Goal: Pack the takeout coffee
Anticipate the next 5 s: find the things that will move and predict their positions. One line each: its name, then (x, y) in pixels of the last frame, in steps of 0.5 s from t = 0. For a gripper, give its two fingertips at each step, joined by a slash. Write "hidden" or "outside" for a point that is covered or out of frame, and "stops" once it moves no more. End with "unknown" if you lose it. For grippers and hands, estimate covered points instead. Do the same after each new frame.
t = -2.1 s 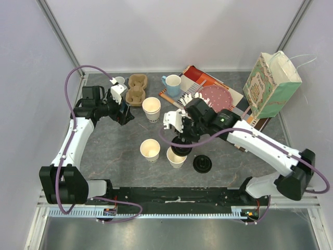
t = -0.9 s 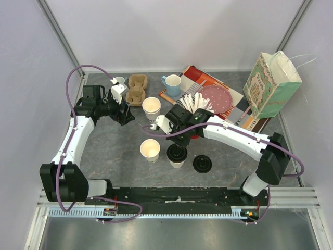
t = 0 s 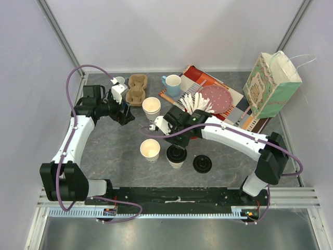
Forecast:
robot's right gripper: (178, 147)/(179, 143) (175, 143)/(177, 136) (172, 145)/(172, 145) (169, 147)/(169, 147) (175, 154)/(175, 154) (167, 150)/(167, 150) (165, 147)/(167, 144) (198, 129)/(206, 126) (202, 154)/(209, 150) (200, 160)/(201, 151) (201, 161)/(200, 153)

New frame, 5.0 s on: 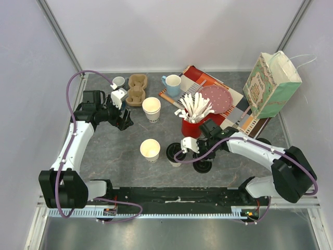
black coffee lid: (202, 164) (203, 166) (205, 160) (170, 142) (148, 143) (151, 147) stops
robot's left gripper: (122, 114)/(133, 123) (122, 114)/(133, 123) (122, 114)/(133, 123) (119, 114)/(130, 122) (112, 114)/(125, 121) (113, 114)/(125, 121) (113, 114)/(125, 121) (113, 114)/(125, 121) (114, 114)/(126, 121) (130, 124)/(130, 124) (143, 146)/(143, 146)
robot's right gripper: (202, 161)/(201, 154) (202, 158)/(202, 158) (205, 152)/(205, 152) (162, 130)/(162, 130) (152, 136)/(152, 136) (153, 139)/(153, 139) (153, 140)/(153, 140) (153, 141)/(153, 141) (151, 144)/(154, 138) (152, 140)/(152, 140) (149, 149)/(149, 149)

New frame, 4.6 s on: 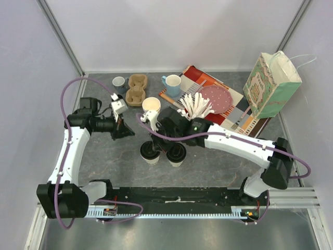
black coffee lid: (150, 150) (149, 148) (147, 147) (146, 146) (147, 146) (149, 146) (149, 145) stops
white paper cup: (150, 153) (149, 152) (148, 150) (147, 149) (148, 149) (149, 149) (149, 148) stops
robot's left gripper: (135, 134)/(135, 134) (144, 146)/(144, 146) (145, 154)/(145, 154) (146, 144)/(146, 144) (144, 141)/(144, 141) (146, 143)/(146, 143) (146, 135)/(146, 135) (148, 141)/(148, 141) (145, 130)/(145, 130) (144, 136)/(144, 136) (131, 89)/(135, 97)
robot's right gripper: (154, 148)/(154, 148) (147, 147)/(147, 147) (151, 153)/(151, 153) (152, 148)/(152, 148) (149, 144)/(149, 144) (149, 145)/(149, 145) (149, 137)/(149, 137) (151, 144)/(151, 144) (147, 133)/(147, 133) (150, 139)/(150, 139) (144, 128)/(152, 119)

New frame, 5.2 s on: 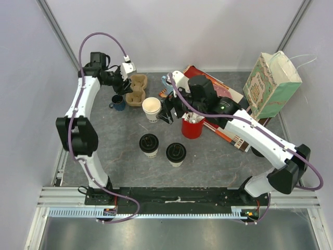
brown cardboard cup carrier: (137, 90) (137, 90) (137, 90) (137, 89) (137, 88) (137, 87) (136, 83) (135, 79) stops
robot's left gripper: (130, 83)/(133, 91) (136, 89)/(136, 98) (137, 98)/(136, 104) (136, 103)/(136, 103) (138, 101)/(138, 101) (140, 102)/(140, 102) (141, 96)/(141, 96) (140, 89)/(140, 89) (141, 87)/(141, 88) (141, 88)/(141, 94) (140, 92)/(141, 98)
robot's right gripper: (157, 116)/(167, 104) (171, 112)/(182, 98) (173, 112)/(183, 99) (173, 113)/(183, 100) (172, 114)/(182, 102) (171, 115)/(180, 103) (170, 115)/(179, 103) (169, 116)/(177, 103) stops

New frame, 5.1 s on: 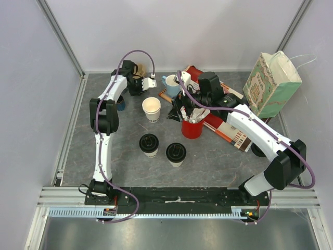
brown cardboard cup carrier: (136, 78) (135, 69) (129, 47) (108, 73) (112, 105) (119, 119) (126, 132) (127, 135) (129, 134) (132, 136) (136, 137)
robot's left gripper: (140, 92)/(141, 95) (141, 89)/(141, 90) (138, 62)/(139, 64) (115, 76)/(117, 78) (121, 131)/(123, 131) (125, 131)/(126, 132) (131, 136)/(132, 137) (133, 137)/(133, 137) (133, 135)/(133, 136) stops
robot's right gripper: (167, 116)/(175, 105) (167, 116)/(175, 104) (167, 108)/(177, 97) (172, 101)/(179, 90) (137, 120)/(144, 116) (131, 136)/(145, 128) (139, 146)/(147, 126) (127, 146)/(134, 126) (127, 143)/(133, 126) (131, 146)/(137, 129) (134, 147)/(139, 130)

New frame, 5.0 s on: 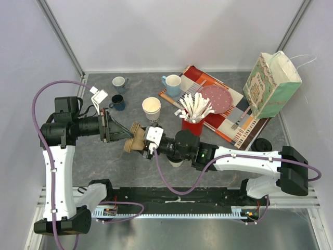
brown cardboard cup carrier: (136, 137) (138, 137) (142, 136) (143, 133) (139, 126) (136, 120) (132, 123) (128, 126) (127, 126) (126, 133) (127, 138)
robot's left gripper: (132, 133)/(134, 135) (133, 136)/(133, 136) (132, 133)/(132, 133) (132, 128)/(132, 128) (131, 124)/(131, 124) (127, 116)/(127, 116) (121, 112)/(121, 112) (123, 120)/(123, 120) (122, 122)/(122, 122) (123, 128)/(123, 128) (124, 130)/(124, 130)
robot's right gripper: (134, 147)/(139, 130) (137, 147)/(142, 130) (141, 145)/(146, 127) (139, 141)/(145, 124) (136, 139)/(144, 118) (134, 130)/(144, 110) (134, 124)/(146, 107) (138, 120)/(146, 111) (121, 103)/(129, 99) (123, 116)/(131, 114) (130, 122)/(138, 120)

